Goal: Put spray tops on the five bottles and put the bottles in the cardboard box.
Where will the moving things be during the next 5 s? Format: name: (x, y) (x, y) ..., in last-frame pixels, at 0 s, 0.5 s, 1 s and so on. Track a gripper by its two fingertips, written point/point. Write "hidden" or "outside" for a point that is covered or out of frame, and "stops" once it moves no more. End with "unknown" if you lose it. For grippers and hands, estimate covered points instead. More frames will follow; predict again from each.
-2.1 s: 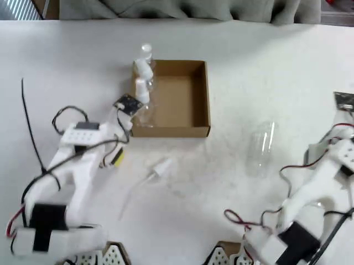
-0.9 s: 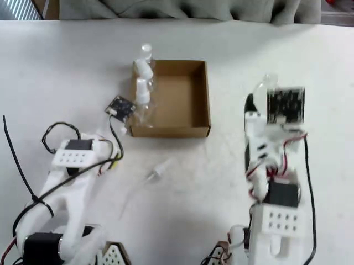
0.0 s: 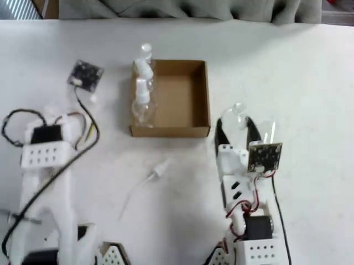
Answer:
clear plastic bottle: (235, 126) (218, 127) (201, 127) (194, 128) (193, 130) (193, 130) (194, 131) (196, 131) stops
white spray top: (92, 104) (119, 85) (145, 66) (169, 51) (190, 38) (192, 39) (194, 57) (197, 81) (198, 93) (199, 99) (200, 105)
left gripper: (82, 121)/(92, 124) (110, 94)/(125, 97) (137, 66)/(157, 70) (160, 47)/(183, 52) (181, 34)/(206, 39) (183, 36)/(207, 39) (186, 54)/(207, 58) (189, 79)/(208, 84) (188, 93)/(210, 101) (185, 100)/(211, 113) (182, 107)/(213, 125)
right gripper: (220, 118)/(248, 116) (202, 121)/(231, 115) (185, 123)/(214, 114) (177, 125)/(206, 114) (176, 126)/(206, 116) (176, 126)/(206, 116) (177, 128)/(206, 117) (178, 129)/(207, 118) (179, 128)/(208, 118) (180, 128)/(209, 117) (182, 127)/(210, 117)

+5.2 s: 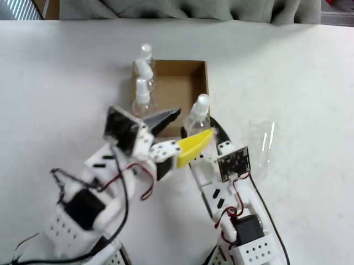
clear plastic bottle: (197, 130) (194, 121) (191, 111) (188, 107) (186, 113) (185, 118) (191, 105) (198, 87) (198, 74) (196, 61) (198, 64)
white spray top: (201, 108) (199, 97) (197, 86) (197, 85) (200, 97) (204, 108) (209, 96) (214, 74) (210, 56) (204, 41) (206, 45)
left gripper: (180, 109)/(213, 130) (177, 122)/(199, 135) (174, 134)/(185, 141) (172, 140)/(176, 143) (171, 137)/(175, 139) (170, 134)/(174, 136) (159, 137)/(164, 136) (98, 138)/(103, 138) (85, 144)/(90, 145) (87, 151)/(92, 152) (87, 151)/(92, 152)
right gripper: (183, 127)/(211, 116) (178, 117)/(208, 105) (174, 106)/(206, 93) (172, 103)/(205, 90) (173, 110)/(208, 101) (174, 117)/(210, 112) (179, 102)/(215, 98) (189, 83)/(220, 79) (187, 69)/(217, 66) (183, 56)/(211, 54) (185, 60)/(212, 58)

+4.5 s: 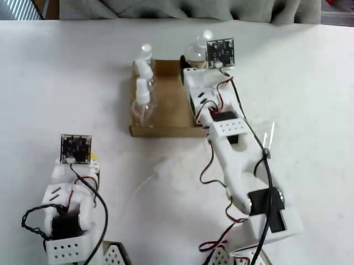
clear plastic bottle: (196, 61) (198, 64) (198, 65) (197, 66) (194, 67) (192, 67) (192, 68) (193, 68) (193, 68) (192, 70) (189, 70)
white spray top: (204, 41) (206, 45) (205, 48) (203, 49) (200, 50) (196, 51) (197, 52) (198, 52) (200, 48) (198, 49) (194, 48)
right gripper: (183, 56)/(211, 54) (185, 60)/(212, 58) (186, 62)/(212, 59) (184, 63)/(210, 60) (183, 65)/(208, 61) (181, 67)/(206, 62) (182, 68)/(207, 63) (183, 68)/(207, 63) (186, 82)/(216, 77) (188, 84)/(220, 78) (190, 90)/(221, 83)

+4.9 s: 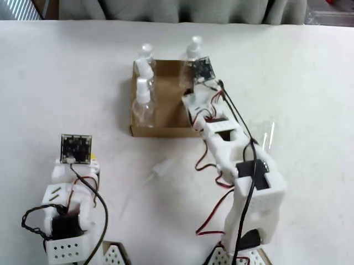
clear plastic bottle: (262, 148) (262, 148) hidden (262, 148) (262, 148) (262, 148) (262, 148) (266, 148) (270, 153) (264, 159) (262, 160)
right gripper: (188, 88)/(220, 81) (196, 99)/(228, 94) (238, 119)/(269, 118) (249, 140)/(281, 143) (260, 137)/(291, 142) (274, 129)/(304, 135) (284, 118)/(310, 124) (279, 116)/(303, 121) (276, 130)/(298, 137) (297, 147)/(316, 157) (311, 169)/(328, 181)

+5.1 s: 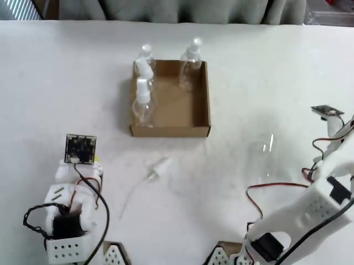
clear plastic bottle: (262, 160) (261, 160) (260, 162) (249, 160) (237, 156) (238, 160) (245, 166) (246, 169) (245, 169) (254, 172) (257, 173)
right gripper: (313, 174)/(330, 186) (301, 187)/(318, 196) (276, 189)/(296, 191) (251, 177)/(273, 171) (243, 157)/(267, 146) (246, 131)/(271, 120) (257, 127)/(282, 117) (274, 148)/(295, 137) (267, 133)/(290, 124) (268, 154)/(290, 142) (264, 168)/(286, 153)

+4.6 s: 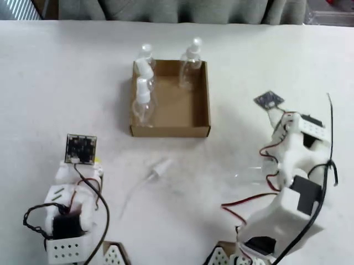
clear plastic bottle: (256, 173) (257, 173) (258, 172) (259, 172) (259, 172) (259, 172) (258, 173) (262, 171) (269, 167) hidden (249, 127)
right gripper: (269, 160)/(290, 148) (263, 170)/(285, 154) (258, 180)/(280, 161) (251, 186)/(274, 164) (246, 182)/(269, 161) (248, 176)/(270, 156) (249, 181)/(268, 162) (253, 179)/(272, 163) (260, 170)/(281, 156) (267, 142)/(294, 138) (243, 127)/(273, 124)

